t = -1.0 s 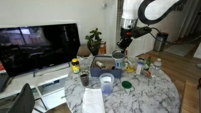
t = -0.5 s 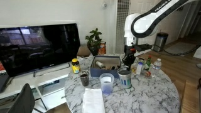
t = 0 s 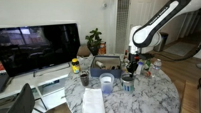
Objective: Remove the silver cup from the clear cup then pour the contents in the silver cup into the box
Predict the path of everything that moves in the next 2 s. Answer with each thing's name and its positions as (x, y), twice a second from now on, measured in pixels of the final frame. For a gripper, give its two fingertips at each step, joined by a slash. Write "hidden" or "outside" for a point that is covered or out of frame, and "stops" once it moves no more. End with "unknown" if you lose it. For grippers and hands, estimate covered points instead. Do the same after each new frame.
silver cup with blue and green markings: (128, 83) (124, 84) (122, 87) stops
gripper: (132, 77)/(131, 77) (128, 78)/(128, 79) (125, 82)/(125, 82) (125, 78)/(123, 80) (130, 60)/(125, 61)

